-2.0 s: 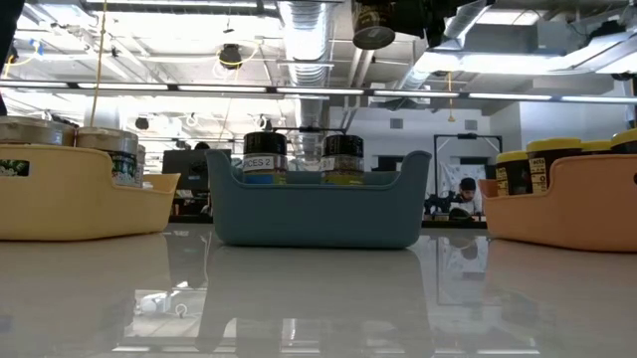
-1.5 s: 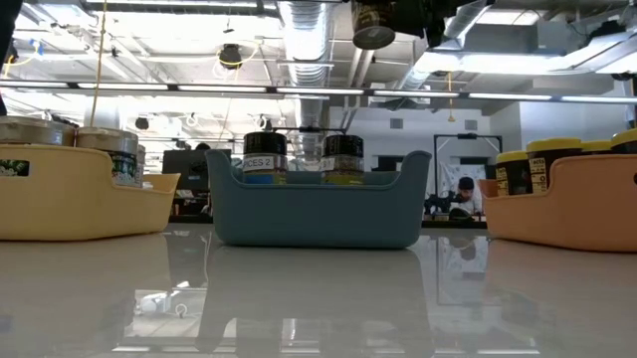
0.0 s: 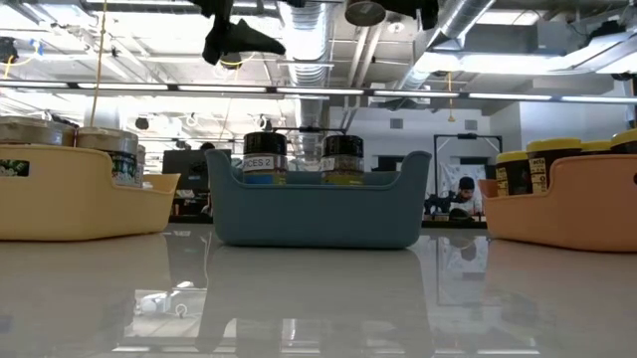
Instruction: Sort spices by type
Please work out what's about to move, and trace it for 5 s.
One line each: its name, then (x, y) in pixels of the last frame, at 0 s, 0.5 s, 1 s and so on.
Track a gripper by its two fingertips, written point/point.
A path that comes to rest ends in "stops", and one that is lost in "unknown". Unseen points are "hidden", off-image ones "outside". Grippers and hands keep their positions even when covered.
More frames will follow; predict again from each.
black-lidded spice jar with green and yellow label: (365, 2) (365, 2) (365, 2) (366, 4) (367, 4) (366, 3) (365, 2) (364, 2) (364, 2) (362, 1) (351, 1)
robot's left gripper: (286, 45)/(303, 4) (294, 32)/outside (304, 21)/outside (347, 17)/outside (346, 14)/outside (346, 17)/outside (347, 27)/outside (350, 16)/outside (362, 24)/outside stops
robot's right gripper: outside outside outside/(359, 4) outside/(360, 2) outside/(361, 2) outside outside outside outside/(356, 1) outside outside

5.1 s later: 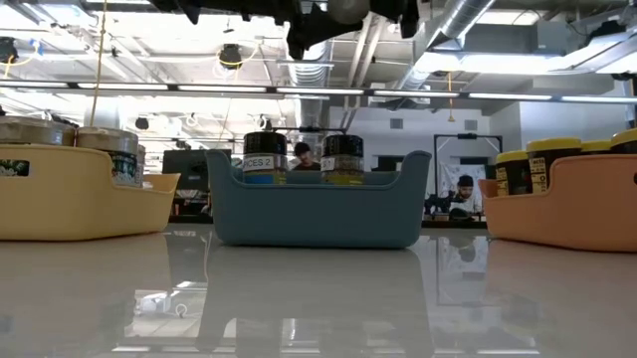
black-lidded spice jar with green and yellow label: (348, 1) (344, 2) (341, 2) (341, 3) (340, 4) (340, 5) (340, 9) (338, 14) stops
robot's left gripper: (363, 20)/outside (362, 23)/outside (361, 26)/outside (360, 28)/outside (359, 31)/(364, 4) (359, 33)/(363, 7) (358, 35)/(362, 11) (353, 51)/(358, 29) (350, 59)/(355, 41) (354, 47)/(357, 35) (350, 52)/(354, 37)
robot's right gripper: outside outside outside outside/(334, 7) outside/(341, 10) outside outside outside outside outside outside

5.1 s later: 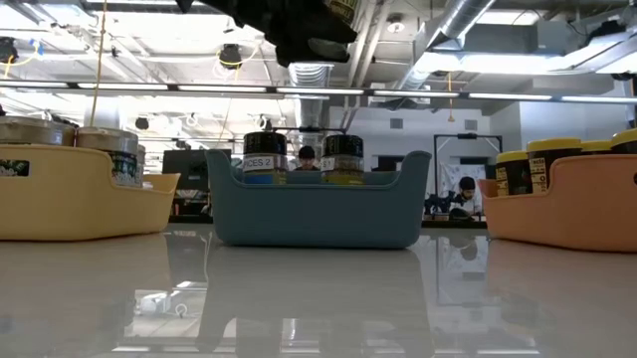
black-lidded spice jar with green and yellow label: (338, 14) (338, 15) (337, 15) (336, 16) (336, 17) (335, 18) (335, 18) (335, 19) (339, 21) (356, 30) (438, 24)
robot's left gripper: (350, 50)/(355, 34) (348, 52)/(354, 35) (344, 61)/(350, 44) (344, 62)/(350, 45) (344, 63)/(350, 46) (343, 65)/(349, 48) (343, 65)/(349, 47) (342, 67)/(349, 47) (341, 69)/(349, 47) (338, 65)/(347, 39) (325, 50)/(333, 23)
robot's right gripper: outside outside outside outside/(359, 11) outside/(341, 20) outside/(340, 16) outside/(340, 15) outside/(341, 15) outside/(341, 16) (357, 12)/(359, 31) outside/(424, 13)

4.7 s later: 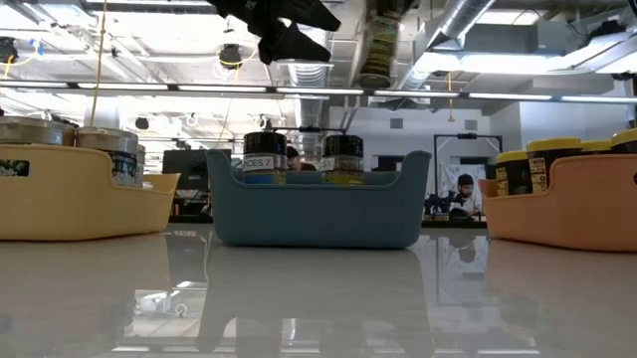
black-lidded spice jar with green and yellow label: (382, 34) (476, 17) (584, 32) (591, 66) (598, 101) (600, 129) (589, 134) (591, 151) (593, 165) stops
robot's left gripper: (330, 54)/(338, 27) (322, 56)/(330, 29) (320, 59)/(329, 31) (318, 63)/(326, 36) (317, 64)/(325, 38) (317, 65)/(325, 38) (317, 65)/(325, 38) (317, 64)/(324, 39) (312, 72)/(319, 48) stops
robot's right gripper: (381, 16)/(382, 34) outside/(474, 8) outside/(579, 20) (605, 41)/(616, 57) (582, 84)/(599, 94) (584, 136)/(605, 141) (581, 137)/(598, 143) (586, 112)/(599, 119) (587, 156)/(597, 152) (588, 155)/(598, 151) (572, 149)/(585, 146)

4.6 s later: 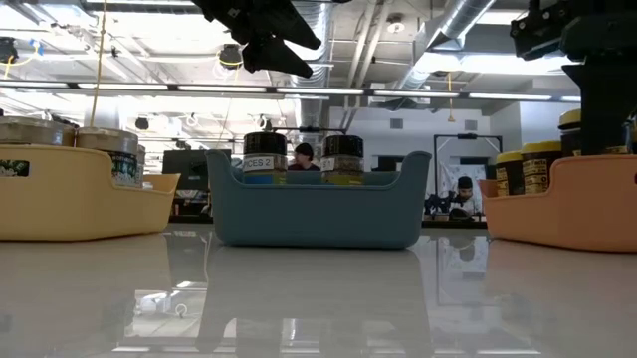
black-lidded spice jar with green and yellow label: (594, 167) (595, 165) (595, 163) (595, 161) (593, 179) (592, 186) stops
robot's left gripper: (312, 72)/(319, 48) (312, 71)/(320, 46) (312, 71)/(320, 46) (312, 71)/(320, 46) (312, 71)/(320, 46) (313, 71)/(320, 45) (313, 71)/(316, 50) (279, 69)/(277, 46) (209, 49)/(196, 21) (178, 44)/(155, 13) (172, 58)/(144, 26)
robot's right gripper: (588, 155)/(598, 151) (573, 150)/(586, 147) (576, 150)/(589, 146) (584, 151)/(596, 146) (584, 153)/(598, 145) (585, 131)/(594, 125) (593, 85)/(591, 85) (562, 88)/(558, 100) (535, 66)/(525, 92) (520, 54)/(504, 88) (510, 42)/(493, 79)

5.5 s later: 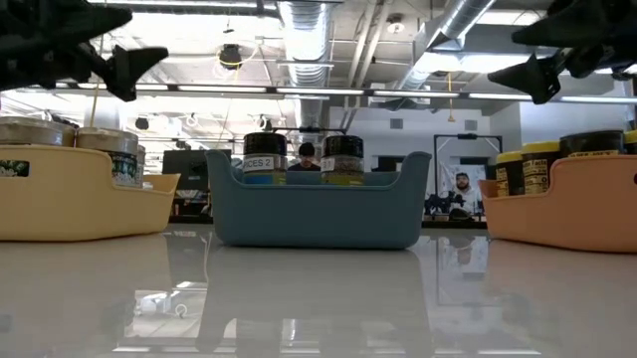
robot's left gripper: (166, 67)/(134, 37) (170, 88)/(143, 62) (167, 113)/(140, 90) stops
robot's right gripper: (509, 40)/(486, 77) (521, 57)/(495, 93) (527, 90)/(500, 117) stops

